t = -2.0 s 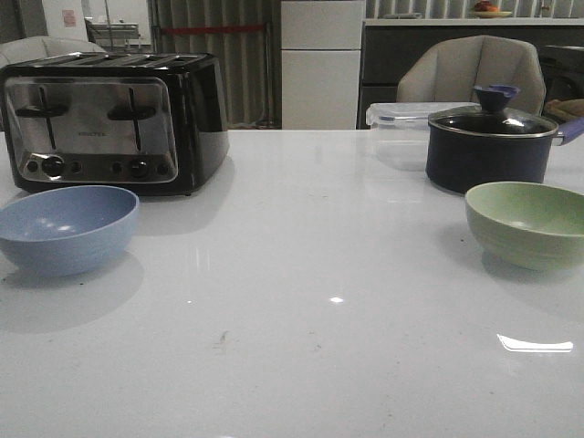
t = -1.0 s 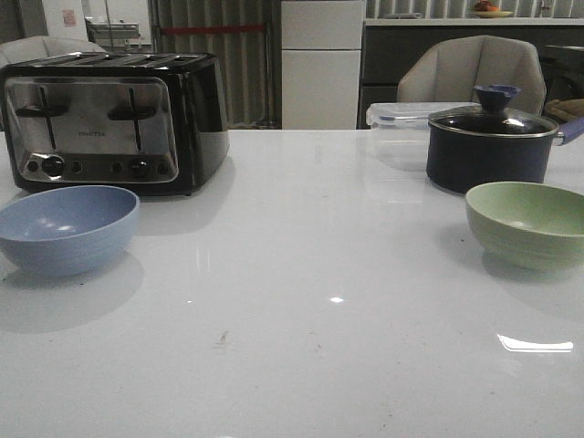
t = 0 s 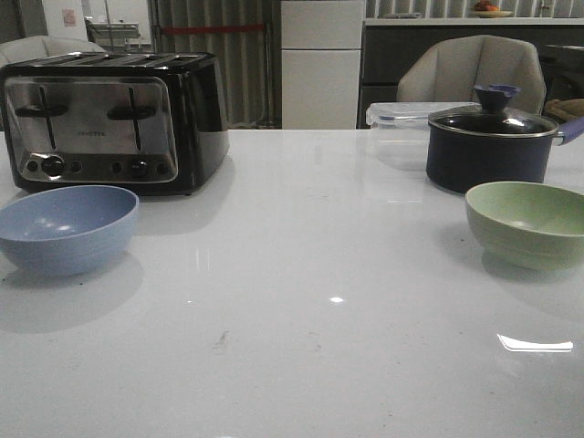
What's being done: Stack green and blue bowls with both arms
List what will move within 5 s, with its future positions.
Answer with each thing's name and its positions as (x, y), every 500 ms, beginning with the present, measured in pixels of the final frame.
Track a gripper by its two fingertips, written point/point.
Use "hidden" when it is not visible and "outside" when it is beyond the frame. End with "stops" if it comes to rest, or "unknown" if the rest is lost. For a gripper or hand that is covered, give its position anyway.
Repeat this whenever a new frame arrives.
green bowl: (534, 224) (534, 224) (534, 224) (534, 224) (534, 224) (534, 224) (532, 224) (534, 224) (445, 187) (326, 249) (295, 283)
robot's right gripper: outside outside outside outside outside outside outside outside (511, 148)/(530, 148) (355, 218)/(372, 216) (346, 263)/(362, 259)

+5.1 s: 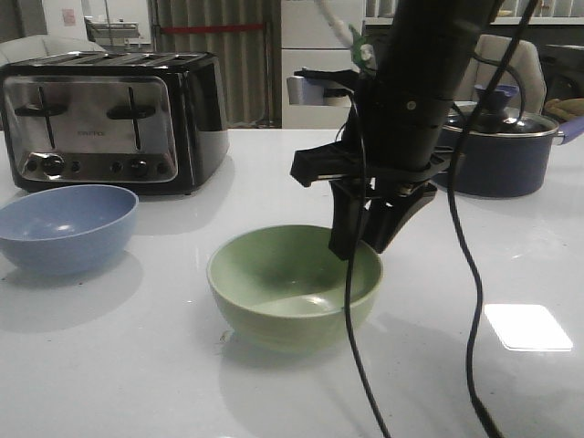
blue bowl: (67, 229) (67, 229) (67, 229) (67, 229) (67, 229) (67, 229) (67, 229) (67, 229) (69, 213) (81, 173) (175, 190)
robot's left gripper: outside outside outside outside outside outside outside/(29, 229) outside/(31, 242) (11, 238)/(24, 238) (22, 154)/(35, 155) (172, 119)/(184, 120)
robot's right gripper: (341, 263)/(366, 258) (359, 168)/(400, 160) outside outside stops

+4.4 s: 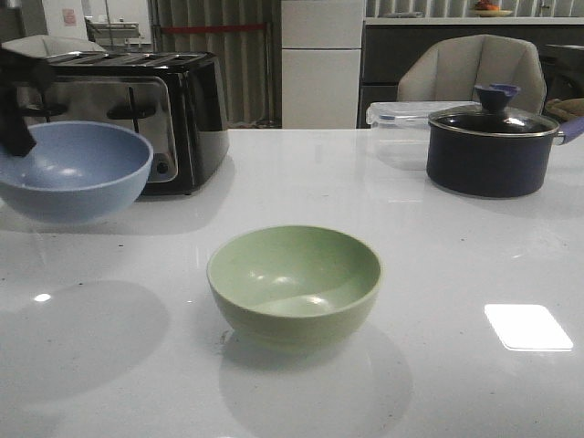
blue bowl: (71, 172) (165, 188) (259, 205) (296, 246) (296, 268) stops
robot's left gripper: (14, 167)/(28, 168) (156, 122)/(169, 123) (229, 160)/(241, 161) (239, 235)/(251, 237) (232, 245)/(263, 250) (212, 134)/(257, 137) (40, 85)/(85, 92) outside outside stops

